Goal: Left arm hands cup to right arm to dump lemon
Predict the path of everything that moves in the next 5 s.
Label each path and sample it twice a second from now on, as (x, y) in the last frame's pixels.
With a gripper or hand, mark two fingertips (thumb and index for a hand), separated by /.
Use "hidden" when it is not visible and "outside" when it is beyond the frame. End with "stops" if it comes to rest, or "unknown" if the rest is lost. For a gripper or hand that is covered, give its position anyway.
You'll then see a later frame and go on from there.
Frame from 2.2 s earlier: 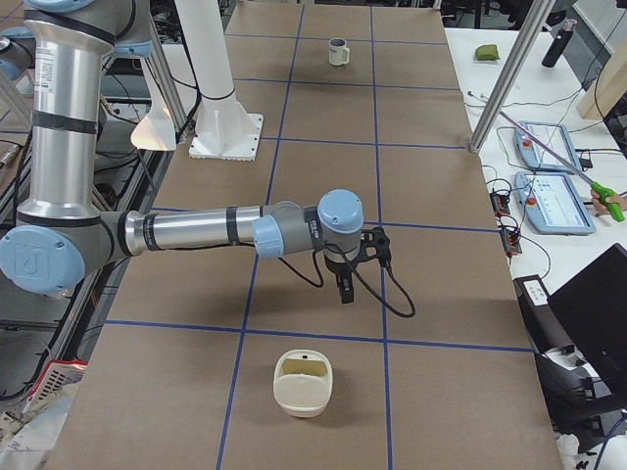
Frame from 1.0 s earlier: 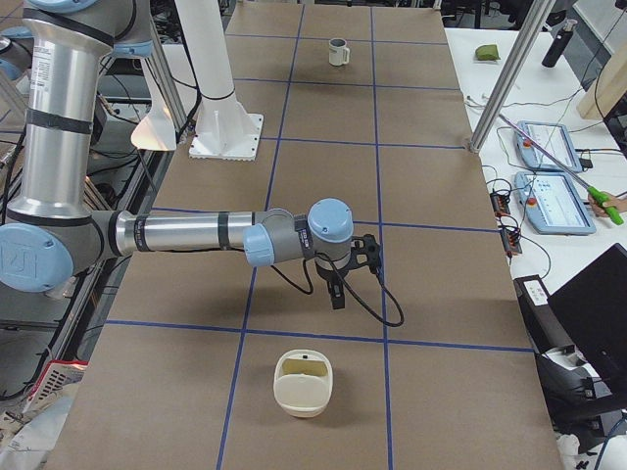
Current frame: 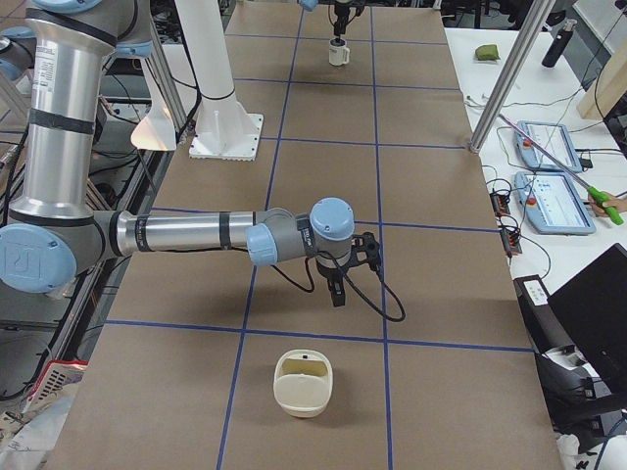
white mug: (338, 52) (340, 53) (343, 55) (352, 64) (367, 80) (376, 96) (383, 113) (386, 123) (382, 126) (378, 128) (374, 130)
robot's left gripper: (345, 35)/(339, 43) (341, 42)/(339, 46) (339, 47)/(339, 47) (355, 53)/(355, 53) (365, 76)/(366, 77) (374, 96)/(374, 96) (380, 111)/(380, 112) (381, 113)/(382, 114) (378, 116)/(378, 116) (373, 119)/(373, 119) (368, 120)/(369, 121)
robot's right gripper: (330, 269)/(337, 300) (330, 269)/(337, 300) (331, 268)/(339, 299) (337, 252)/(347, 281) (353, 207)/(361, 233) (368, 158)/(371, 182) (361, 132)/(366, 152) (352, 121)/(357, 138) (355, 125)/(359, 141) stops

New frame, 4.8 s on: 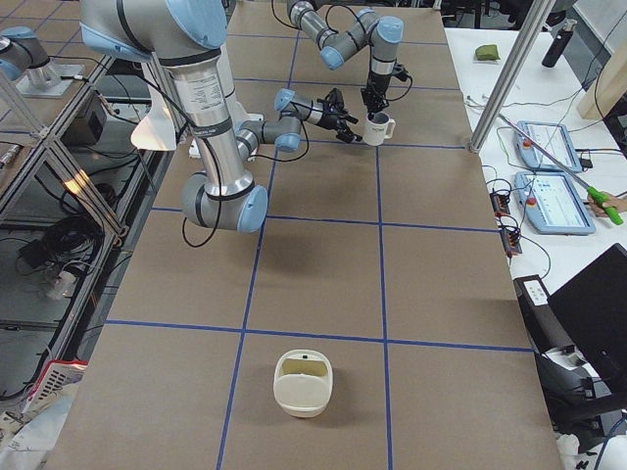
white mug: (376, 129) (372, 131) (369, 132) (366, 132) (365, 132) (364, 132) (364, 132) (364, 132) (363, 132) (365, 131) (372, 180)
robot's left gripper: (371, 119)/(371, 120) (365, 121)/(366, 121) (361, 121)/(362, 121) (359, 122)/(360, 122) (358, 122)/(358, 123) (356, 123)/(357, 124) (355, 123)/(356, 123) (353, 122)/(356, 125) (358, 101)/(370, 111) (368, 83)/(384, 93) (373, 82)/(388, 91)
robot's right gripper: (358, 124)/(362, 140) (359, 125)/(362, 141) (359, 126)/(362, 142) (359, 127)/(362, 143) (359, 128)/(363, 143) (360, 128)/(364, 143) (361, 130)/(365, 145) (362, 131)/(365, 145) (362, 130)/(365, 145) (370, 138)/(374, 154) (379, 167)/(383, 188)

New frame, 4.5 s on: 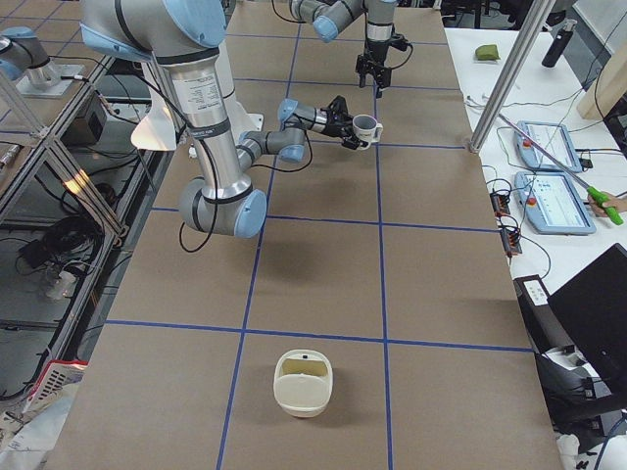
white mug: (365, 131) (372, 182) (378, 232) (355, 265) (326, 294) (299, 321) (306, 323) (308, 326) (309, 328) (311, 331) (313, 323)
yellow lemon: hidden hidden (373, 246) hidden hidden hidden hidden hidden hidden (299, 367) hidden
green-handled reacher tool: (550, 155) (557, 148) (565, 140) hidden hidden hidden hidden hidden hidden (578, 131) (576, 140)
human hand: (603, 205)/(591, 199) (612, 201)/(598, 193) (621, 198)/(606, 187) outside outside outside outside outside outside (625, 180)/(619, 184) (622, 186)/(609, 182)
robot's left gripper: (369, 83)/(384, 92) (373, 82)/(388, 92) (375, 83)/(389, 92) (375, 84)/(389, 93) (375, 84)/(390, 94) (375, 85)/(389, 95) (376, 84)/(390, 94) (380, 81)/(394, 90) (381, 76)/(396, 85) (380, 74)/(396, 83) (384, 70)/(400, 78)
robot's right gripper: (371, 138)/(374, 155) (380, 168)/(384, 189) (381, 222)/(384, 250) (346, 269)/(343, 301) (318, 289)/(312, 318) (311, 305)/(301, 325) (320, 314)/(308, 322) (329, 325)/(318, 324) (327, 334)/(317, 325) (325, 333)/(314, 317) (325, 328)/(315, 309)

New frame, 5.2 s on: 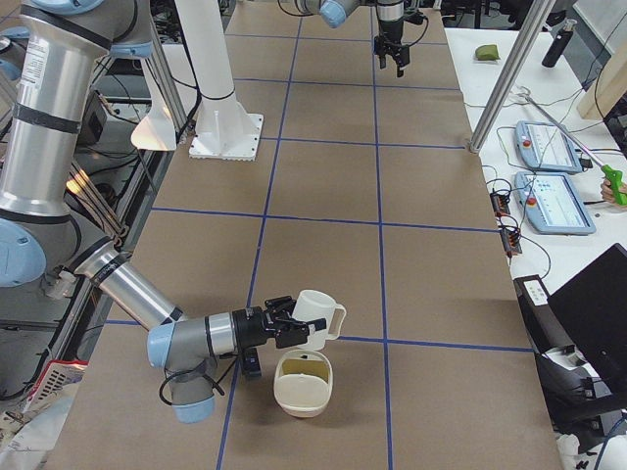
white mug: (313, 320) (343, 286) (372, 251) (403, 224) (408, 194) (401, 163) (394, 131) (388, 129) (382, 127) (376, 125) (376, 124)
human hand: (620, 188)/(604, 181) (617, 197)/(603, 191) (615, 205)/(602, 201) (615, 207)/(603, 203) (615, 207)/(604, 203) (616, 207)/(604, 203) (616, 207)/(604, 203) (612, 203)/(600, 201) (608, 200)/(596, 199) (605, 196)/(592, 197) (606, 198)/(593, 203)
robot's left gripper: (385, 69)/(401, 77) (384, 70)/(400, 78) (383, 72)/(399, 80) (383, 74)/(398, 82) (380, 79)/(395, 88) (382, 84)/(397, 93) (387, 87)/(403, 96) (386, 90)/(401, 99) (374, 97)/(386, 108) (367, 102)/(376, 112) (366, 103)/(375, 112)
robot's right gripper: (328, 321)/(317, 303) (354, 283)/(339, 274) (387, 242)/(370, 249) (415, 204)/(400, 224) (434, 166)/(424, 191) (417, 137)/(412, 160) (391, 128)/(390, 147) (378, 129)/(379, 145) (376, 127)/(379, 141) stops

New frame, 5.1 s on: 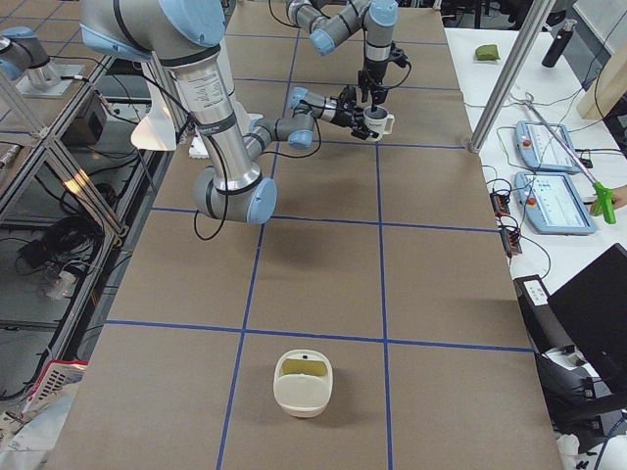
white mug: (376, 123) (376, 123) (375, 122) (376, 121) (376, 120) (379, 107) (381, 92) (376, 78) (366, 64) (356, 58) (345, 55)
robot's left gripper: (366, 103)/(375, 112) (366, 104)/(374, 112) (366, 105)/(373, 113) (367, 107)/(372, 112) (369, 109)/(370, 109) (373, 102)/(374, 103) (379, 83)/(380, 83) (364, 64)/(364, 64) (364, 51)/(364, 52) (355, 42)/(355, 42) (343, 42)/(343, 42)
robot's right gripper: (376, 122)/(379, 136) (376, 122)/(378, 136) (376, 120)/(378, 134) (376, 119)/(378, 133) (376, 119)/(378, 133) (366, 126)/(368, 142) (365, 132)/(368, 148) (383, 146)/(388, 163) (403, 159)/(412, 179) (417, 183)/(429, 207) (412, 192)/(424, 218)

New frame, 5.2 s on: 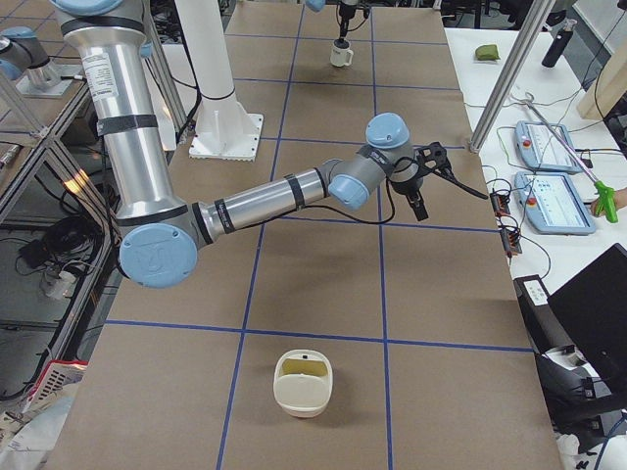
robot's left gripper: (342, 42)/(342, 43) (352, 26)/(351, 33) (363, 3)/(364, 11) outside outside outside outside outside outside outside outside
robot's right gripper: (412, 192)/(423, 218) (408, 198)/(419, 226) (397, 227)/(409, 256) (382, 250)/(390, 281) (359, 270)/(360, 303) (354, 277)/(354, 310) (359, 272)/(361, 304) (369, 264)/(371, 296) (368, 261)/(371, 294) (362, 262)/(364, 294) (363, 247)/(367, 280)

